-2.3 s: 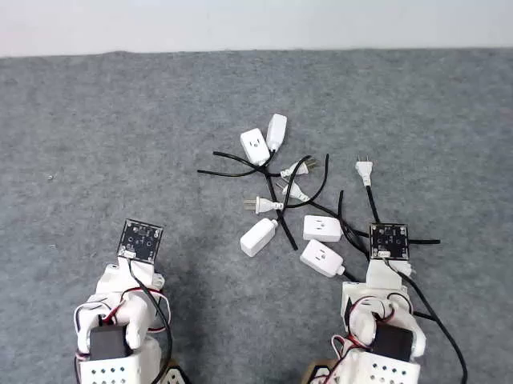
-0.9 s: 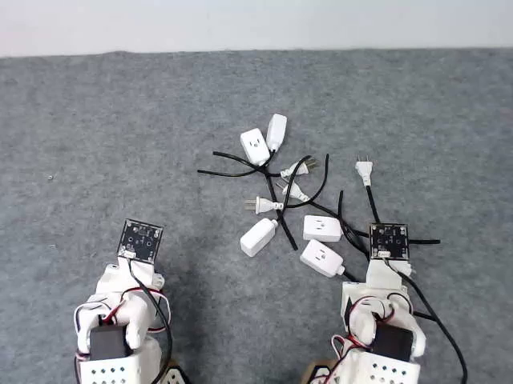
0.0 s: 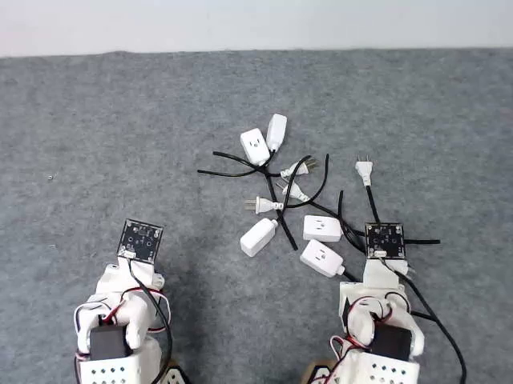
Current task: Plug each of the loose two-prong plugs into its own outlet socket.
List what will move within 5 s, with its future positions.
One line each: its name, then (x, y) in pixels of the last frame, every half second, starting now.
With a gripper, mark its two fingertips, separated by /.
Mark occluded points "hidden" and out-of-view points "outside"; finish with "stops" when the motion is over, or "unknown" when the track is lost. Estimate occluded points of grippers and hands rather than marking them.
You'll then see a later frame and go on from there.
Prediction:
white outlet socket with cord: (261, 233) (261, 233) (261, 233) (261, 233) (261, 233) (262, 234) (266, 238) (277, 250) (282, 254) stops
left gripper: (142, 261)/(148, 262) (142, 242)/(148, 243) (141, 224)/(148, 224) (159, 216)/(168, 217) (204, 224)/(218, 227) (243, 233)/(262, 238) (258, 248)/(279, 254) (269, 256)/(289, 264) (271, 252)/(289, 259) (270, 244)/(287, 250) (253, 226)/(271, 231)
right gripper: (374, 260)/(381, 260) (378, 253)/(388, 254) (382, 246)/(396, 247) (391, 246)/(406, 248) (405, 257)/(418, 261) (417, 265)/(428, 271) stops

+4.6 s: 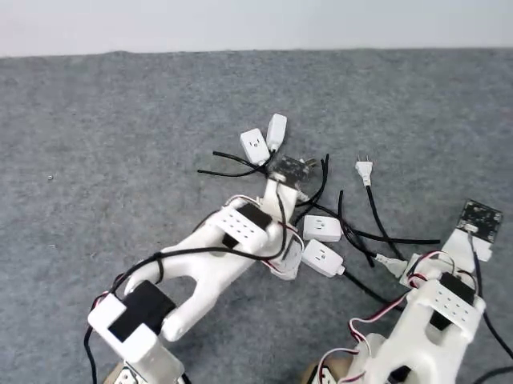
white outlet socket with cord: (287, 255) (284, 254) (283, 254) (281, 252) (272, 249) (261, 245) (248, 240) (243, 238) stops
left gripper: (270, 242)/(287, 249) (249, 222)/(268, 226) (262, 244)/(289, 252) (267, 252)/(292, 260) (259, 250)/(283, 258) (247, 248)/(272, 253) (236, 247)/(262, 246) (223, 245)/(271, 242) (204, 243)/(242, 238) (167, 244)/(183, 242) (164, 245)/(180, 242)
right gripper: (417, 265)/(428, 271) (417, 265)/(428, 271) (416, 264)/(427, 270) (415, 263)/(426, 270) (415, 263)/(426, 270) (415, 263)/(426, 269) (414, 262)/(425, 268) (407, 250)/(419, 257) (390, 222)/(403, 229) (314, 195)/(330, 201) (280, 200)/(299, 202)

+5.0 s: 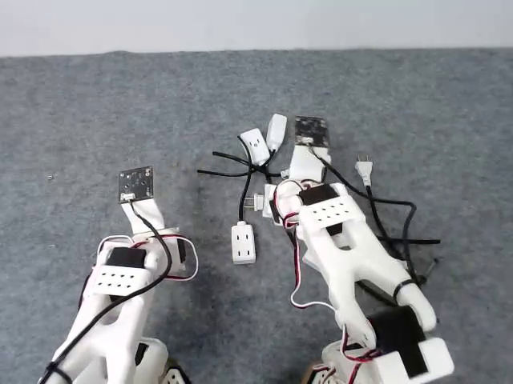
white two-prong plug with cord: (270, 200) (270, 200) (270, 199) (270, 198) (270, 198) (269, 208) (272, 215) (273, 216) (273, 218) stops
right gripper: (280, 200)/(299, 202) (275, 198)/(292, 206) (274, 198)/(290, 205) (273, 197)/(288, 204) (276, 190)/(290, 197) (277, 187)/(293, 192) (281, 194)/(297, 195) (278, 199)/(294, 203) (274, 206)/(290, 212) (271, 211)/(284, 217) (268, 211)/(280, 214)

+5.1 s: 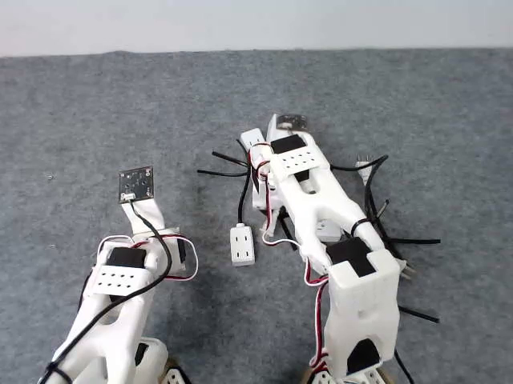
white two-prong plug with cord: (271, 222) (277, 231) (281, 238) (285, 238) (283, 239) (289, 241) (296, 244) (301, 246) stops
white outlet socket with cord: (328, 230) (328, 230) (328, 230) (328, 230) (339, 230) stops
right gripper: (268, 211)/(280, 213) (269, 226)/(283, 222) (272, 214)/(285, 210) (276, 229)/(291, 225) (290, 239)/(305, 238) (292, 241)/(307, 240) (290, 241)/(307, 239) (291, 240)/(309, 238) (302, 232)/(324, 233) (313, 225)/(339, 229) (299, 233)/(322, 239)

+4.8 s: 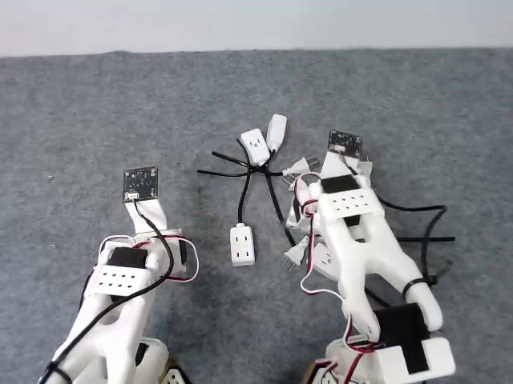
white two-prong plug with cord: (301, 247) (301, 247) (302, 249) (294, 246) (286, 243) (257, 231) (240, 238) (240, 236) (243, 230) (245, 224) (245, 225)
left gripper: (165, 245)/(181, 244) (165, 245)/(181, 244) (165, 245)/(181, 244) (161, 244)/(176, 245) (158, 244)/(172, 247) (168, 254)/(180, 262) (171, 260)/(182, 271) (170, 259)/(181, 269) (169, 256)/(179, 266) stops
right gripper: (301, 230)/(325, 236) (296, 237)/(319, 243) (295, 246)/(317, 253) (287, 245)/(304, 247) (281, 246)/(293, 243) (258, 245)/(269, 238) (243, 253)/(253, 245) (242, 252)/(252, 244) (243, 248)/(254, 241) (243, 243)/(254, 238) (241, 244)/(252, 238)

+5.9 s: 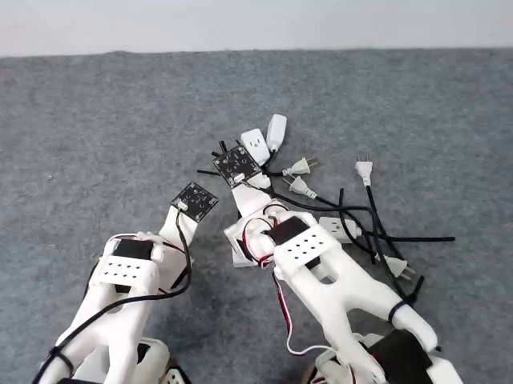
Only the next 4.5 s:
white two-prong plug with cord: (244, 226) (242, 229) (239, 231) (233, 235) (232, 233) (245, 227) (391, 202) hidden hidden hidden
left gripper: (166, 255)/(176, 266) (166, 255)/(176, 266) (166, 255)/(176, 266) (166, 255)/(176, 266) (166, 255)/(176, 266) (166, 255)/(176, 266) (166, 255)/(176, 266) (211, 266)/(223, 275) (269, 270)/(299, 282) (305, 268)/(352, 285)
right gripper: (239, 245)/(250, 239) (237, 246)/(248, 241) (235, 248)/(247, 243) (232, 251)/(243, 246) (232, 250)/(243, 246) (245, 243)/(256, 238) (381, 222)/(392, 224) outside outside outside

